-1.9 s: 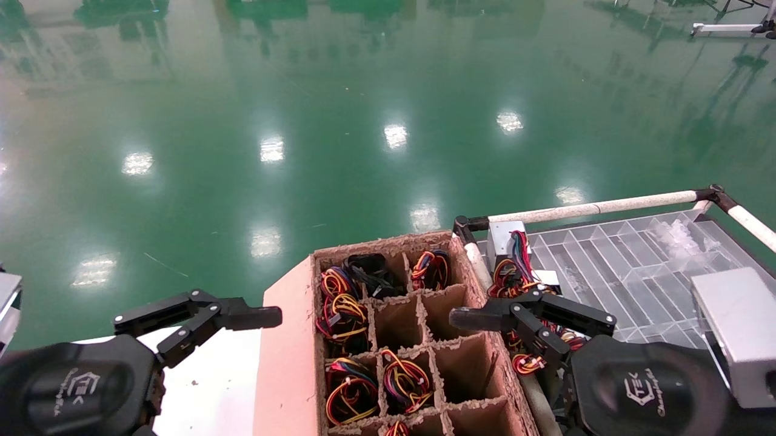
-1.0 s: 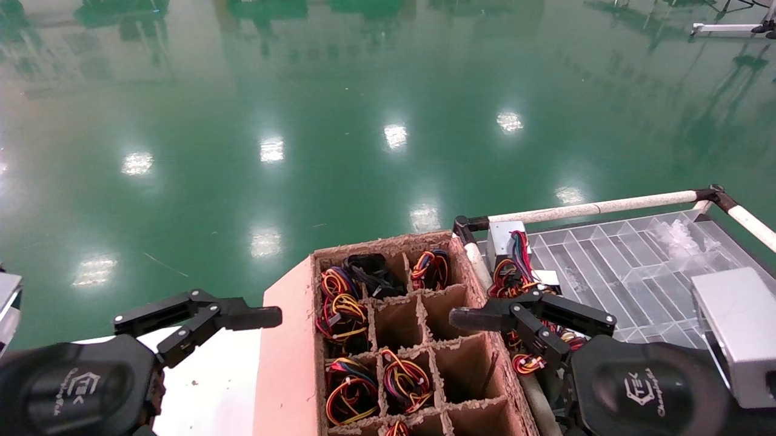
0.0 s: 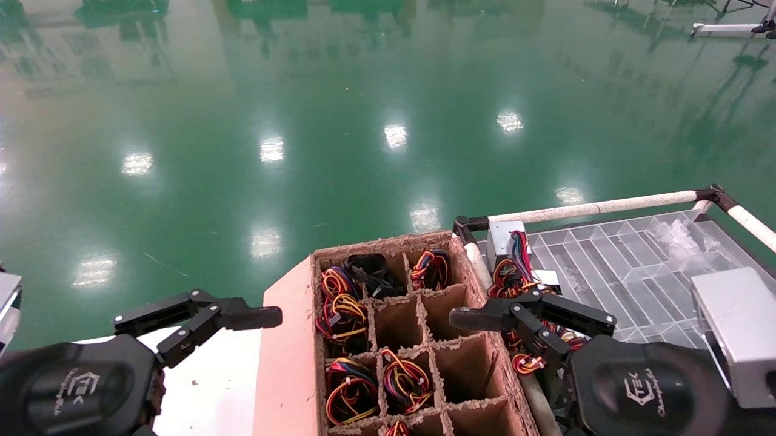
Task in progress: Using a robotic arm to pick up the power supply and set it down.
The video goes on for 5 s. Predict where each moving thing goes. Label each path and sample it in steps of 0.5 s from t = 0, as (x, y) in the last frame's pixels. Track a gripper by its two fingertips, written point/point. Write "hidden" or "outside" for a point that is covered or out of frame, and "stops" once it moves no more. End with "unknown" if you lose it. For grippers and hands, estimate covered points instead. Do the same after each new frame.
robot's left gripper: outside/(278, 317) outside/(278, 317) outside/(278, 317) outside/(279, 318) outside/(280, 319) outside/(278, 317) outside/(282, 321) (293, 420)/(294, 339) (301, 390)/(301, 362) (302, 379)/(302, 372) (302, 379)/(302, 372)
robot's right gripper: outside/(458, 347) outside/(458, 347) outside/(458, 347) outside/(458, 347) (458, 429)/(462, 327) (435, 347)/(446, 276) (420, 293)/(422, 235) (430, 272)/(417, 225) (434, 273)/(420, 238) (431, 270)/(424, 252) (435, 256)/(433, 251)

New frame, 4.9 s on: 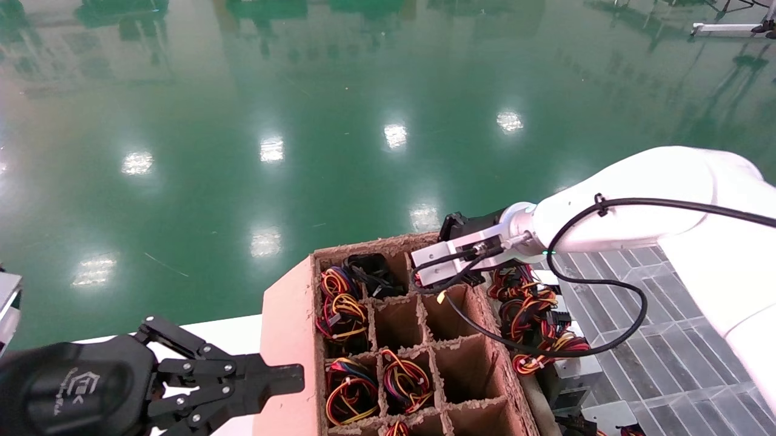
grey power supply with coloured wires: (430, 282) (436, 263) (442, 216) (484, 143) (528, 136) (544, 177) (537, 207) (533, 212) (532, 214) (535, 222) (543, 234)
robot's left gripper: (302, 379)/(302, 372) (302, 379)/(302, 372) (302, 379)/(302, 372) (302, 379)/(302, 372) (302, 381)/(302, 370) (299, 401)/(299, 352) outside/(288, 328) outside/(279, 318) stops
robot's right gripper: (434, 261)/(431, 254) (441, 220)/(440, 217) (455, 136)/(455, 132) (502, 49)/(503, 45) (553, 58)/(554, 54) (561, 111)/(561, 107) (542, 144)/(543, 141) (537, 162)/(538, 159) (534, 166)/(535, 163) (548, 166)/(549, 163) (556, 178)/(558, 176)

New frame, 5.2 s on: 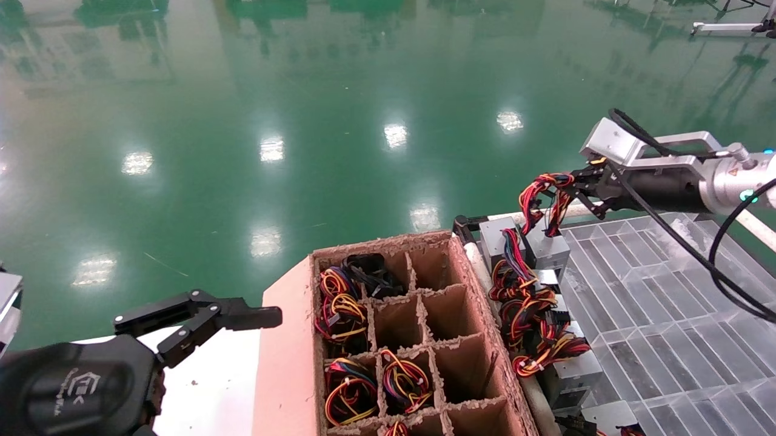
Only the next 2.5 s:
robot's right gripper: (555, 183)/(557, 180) (553, 192)/(555, 190) (553, 196)/(557, 191) (557, 197)/(569, 180) (563, 190)/(587, 158) (544, 192)/(573, 155)

